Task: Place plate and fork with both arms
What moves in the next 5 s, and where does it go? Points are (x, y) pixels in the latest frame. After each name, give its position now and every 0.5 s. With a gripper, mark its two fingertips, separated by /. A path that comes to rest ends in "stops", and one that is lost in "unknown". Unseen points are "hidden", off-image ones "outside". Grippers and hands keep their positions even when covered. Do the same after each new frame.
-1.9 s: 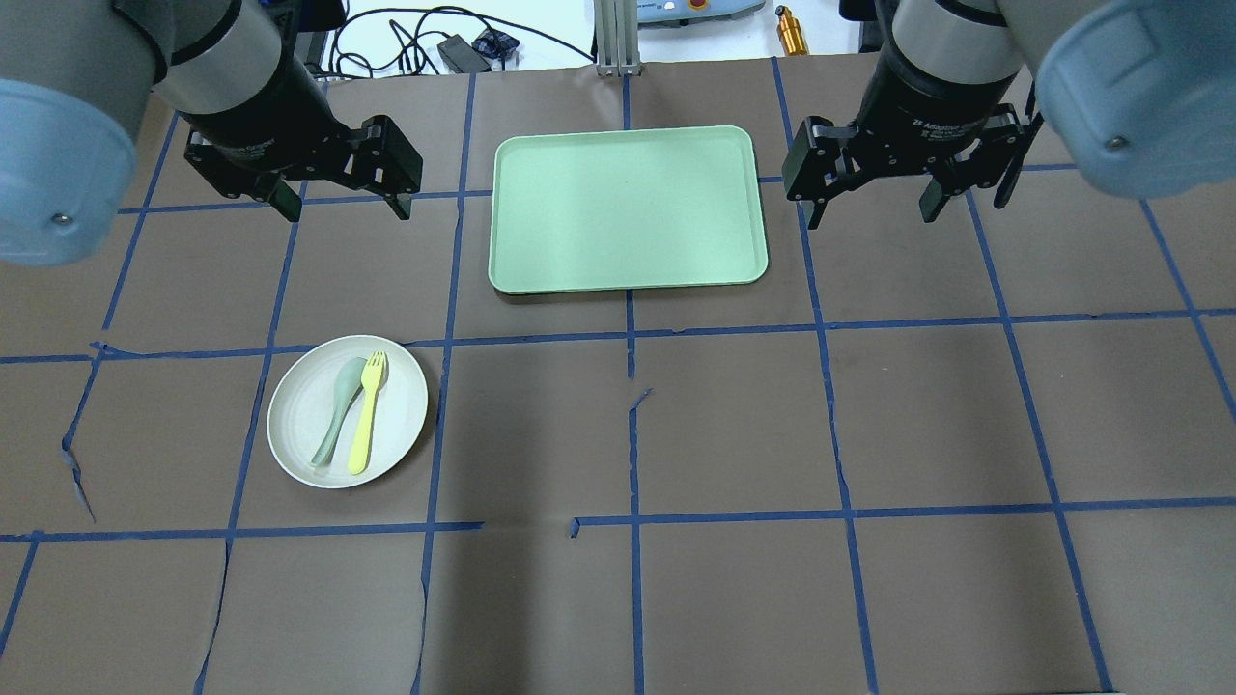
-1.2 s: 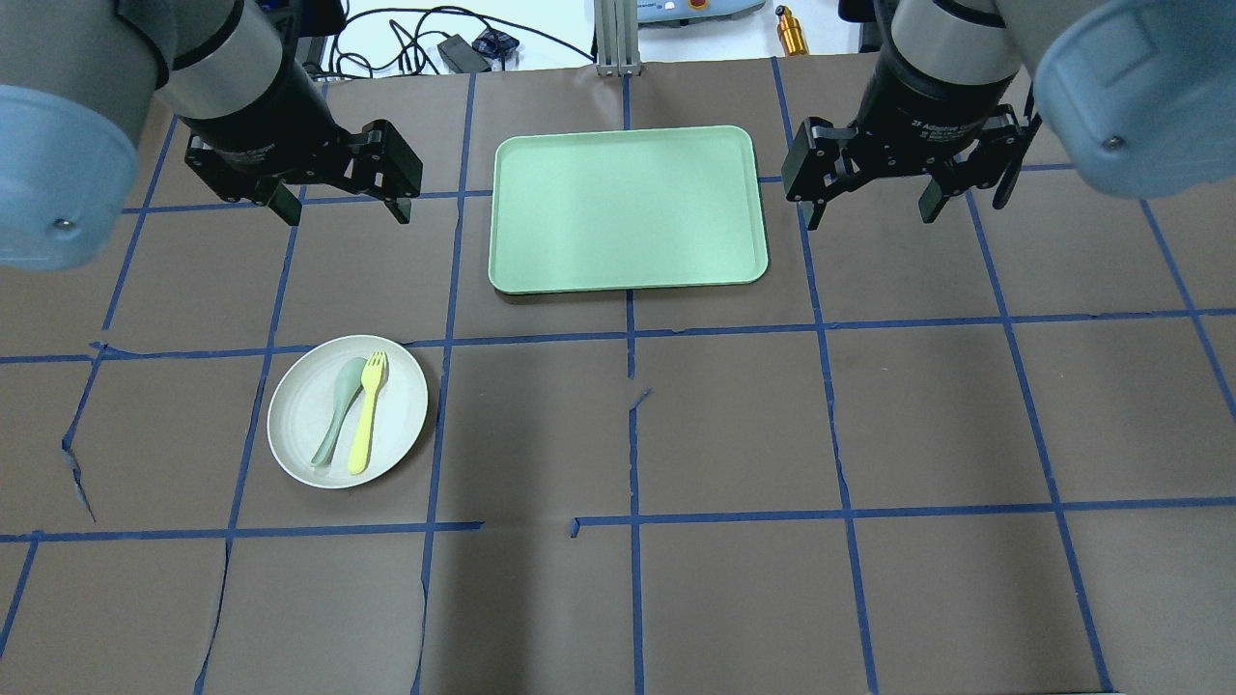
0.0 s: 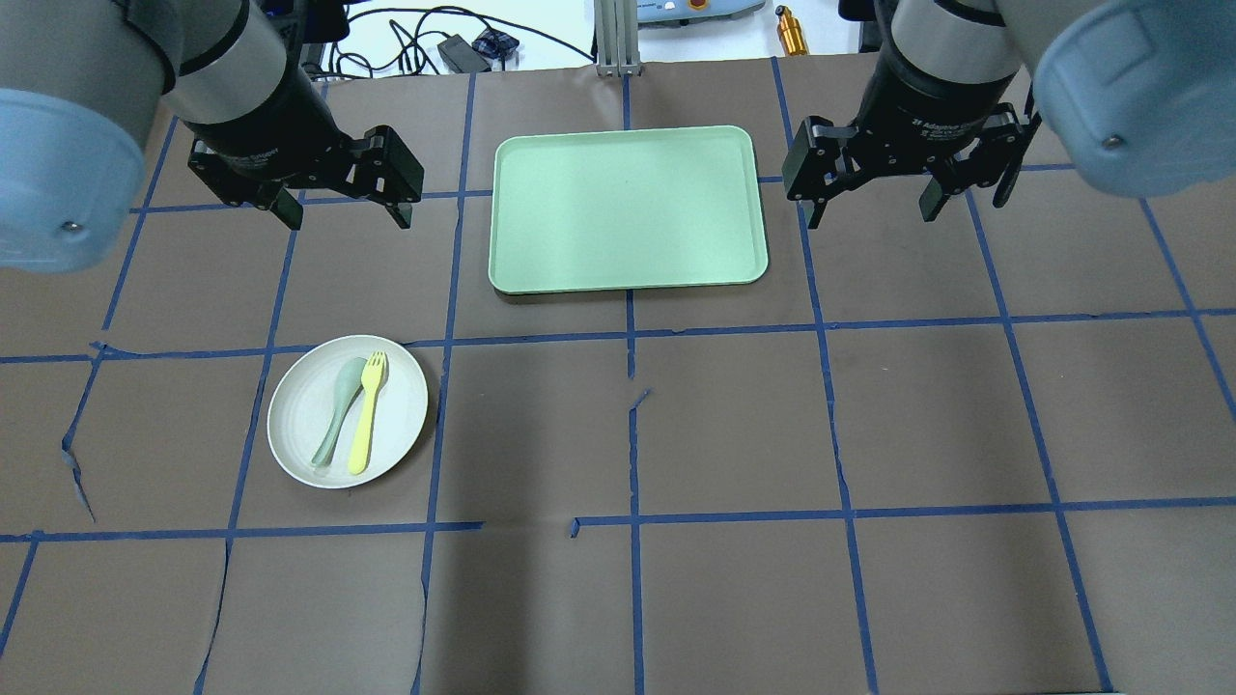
white round plate: (348, 411) (348, 411) (348, 411) (348, 411) (343, 411) (361, 388) (475, 265) (549, 225) (620, 189) stops
yellow plastic fork: (367, 411) (367, 411) (367, 411) (367, 411) (363, 411) (376, 392) (490, 269) (561, 229) (628, 195) stops
pale green spoon: (338, 409) (338, 409) (338, 409) (338, 409) (333, 411) (347, 390) (459, 276) (534, 236) (605, 201) stops
robot's left gripper: (304, 221)/(403, 218) (286, 242)/(382, 238) (230, 324)/(307, 319) (239, 403)/(291, 398) (271, 418)/(283, 416) (287, 390)/(291, 390) (397, 278)/(400, 277) (512, 198)/(515, 197) (549, 201)/(552, 199) (526, 192)/(552, 182) (425, 178)/(495, 163)

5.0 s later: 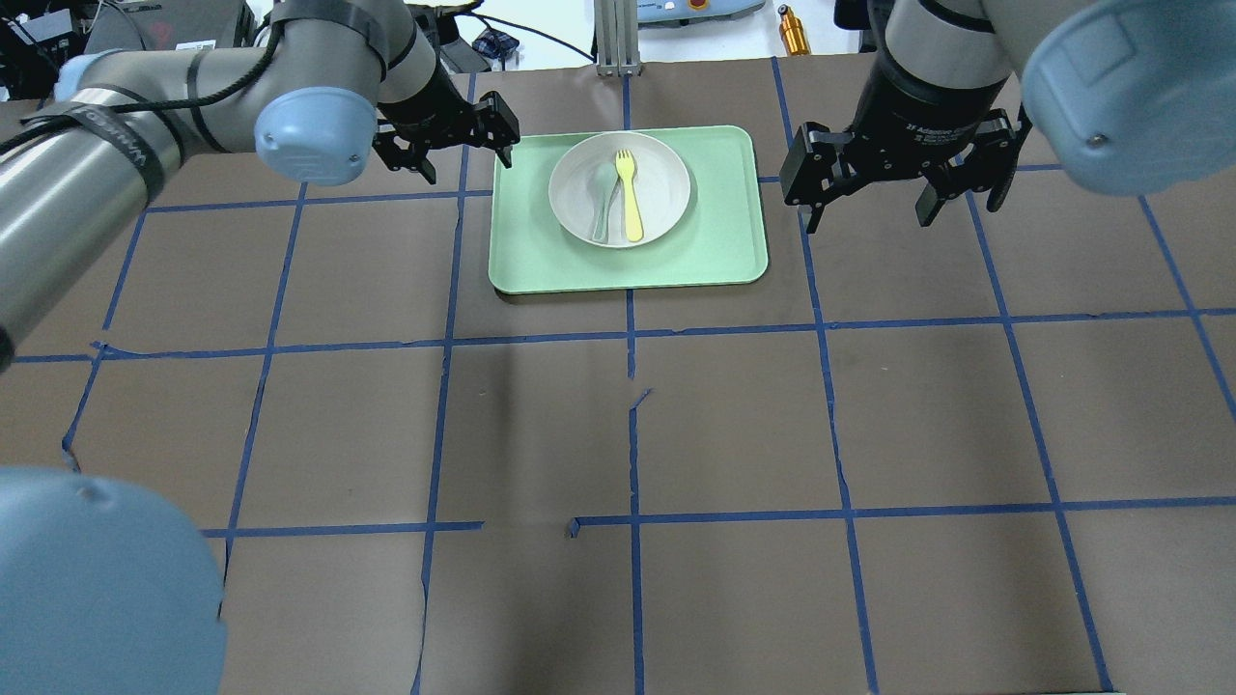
robot's left gripper: (434, 177)/(501, 161) (362, 203)/(450, 188) (345, 241)/(438, 226) (348, 245)/(440, 230) stops
robot's right gripper: (812, 224)/(916, 218) (812, 222)/(916, 216) (804, 205)/(904, 198) (709, 162)/(789, 152) (644, 158)/(707, 151) (627, 180)/(673, 178) (616, 198)/(653, 196) (620, 196)/(653, 192) (625, 209)/(652, 206) stops

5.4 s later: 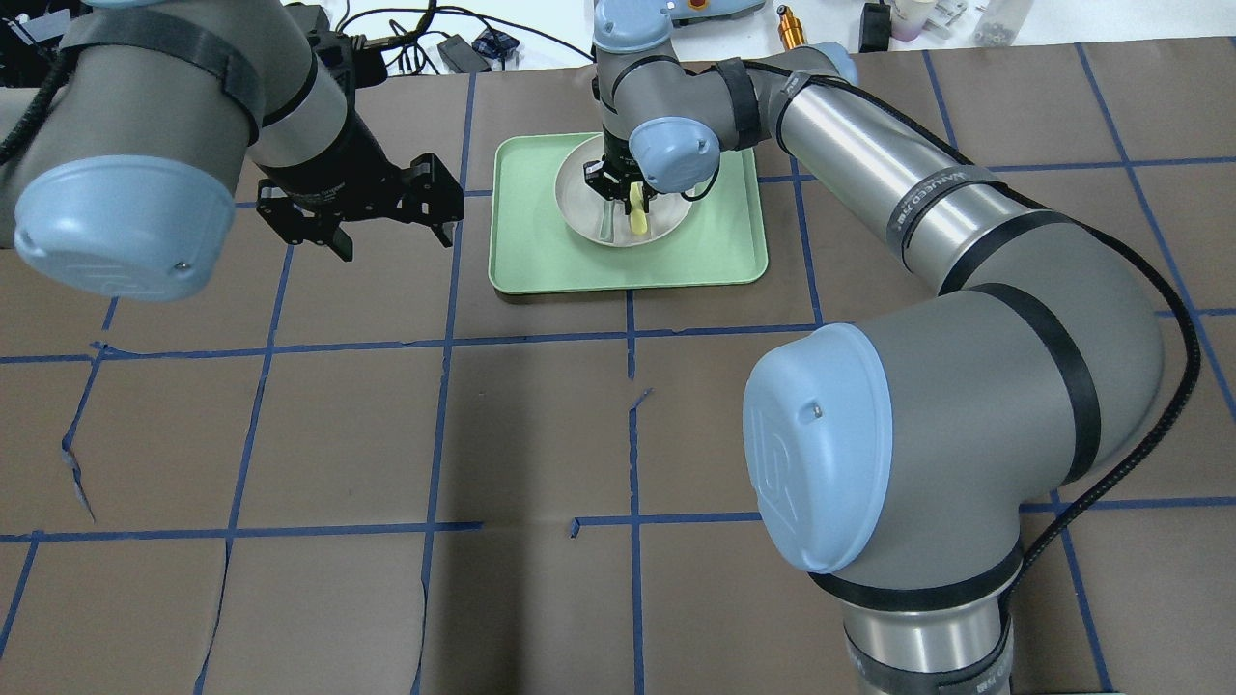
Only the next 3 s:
yellow plastic fork: (635, 187) (677, 164) (713, 180) (720, 197) stops
robot's right gripper: (631, 207)/(645, 206) (674, 173)/(688, 172) (713, 202)/(728, 201) (710, 210)/(739, 208) (734, 189)/(808, 182) (819, 207)/(916, 204) (832, 265)/(935, 262)

